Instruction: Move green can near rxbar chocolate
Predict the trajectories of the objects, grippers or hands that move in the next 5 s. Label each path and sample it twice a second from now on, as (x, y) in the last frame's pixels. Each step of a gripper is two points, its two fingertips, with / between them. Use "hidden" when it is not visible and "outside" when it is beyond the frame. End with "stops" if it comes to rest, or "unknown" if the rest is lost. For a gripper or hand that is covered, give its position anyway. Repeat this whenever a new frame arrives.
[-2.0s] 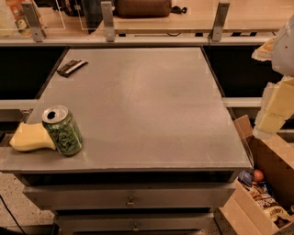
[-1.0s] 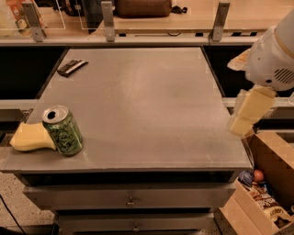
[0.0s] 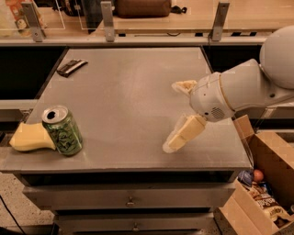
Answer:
robot gripper: (166, 149)/(174, 86) (160, 148)/(167, 84) (150, 147)/(158, 85) (131, 151)/(140, 93) (119, 154)/(129, 100) (116, 153)/(127, 99) (111, 149)/(125, 98) (105, 147)/(121, 96) (99, 147)/(114, 97) (93, 148)/(107, 98) (87, 148)/(99, 97)

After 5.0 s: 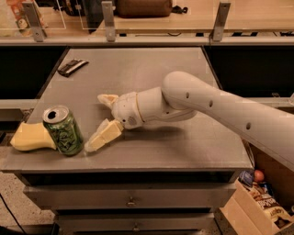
robot gripper: (87, 148)/(99, 97) (83, 146)/(93, 92) (80, 145)/(90, 88) (76, 151)/(87, 93) (71, 154)/(83, 96) (68, 155)/(80, 98) (65, 157)/(76, 99) (60, 155)/(69, 101) (53, 144)/(62, 109) stops

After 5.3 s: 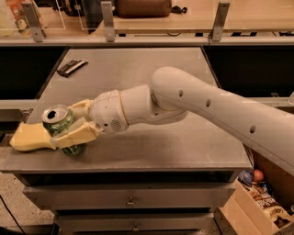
green soda can: (64, 130) (70, 117) (80, 99) (88, 89) (96, 79) (101, 70) (98, 64) (96, 59) (92, 58) (88, 60) (84, 62)
robot gripper: (53, 142)/(64, 109) (59, 128)/(70, 97) (71, 109)/(80, 79) (80, 98)/(89, 70) (88, 88)/(98, 61) (93, 77)/(102, 53) (90, 71)/(100, 48) (87, 65)/(97, 44) (83, 64)/(94, 45) (78, 65)/(90, 47) (73, 67)/(85, 50)

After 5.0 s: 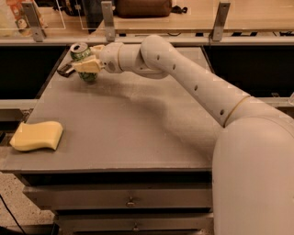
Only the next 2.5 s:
robot gripper: (73, 67)/(85, 50) (71, 67)/(83, 50) (69, 67)/(81, 50) (69, 64)/(81, 48) (68, 70)/(88, 46) (68, 75)/(95, 44)

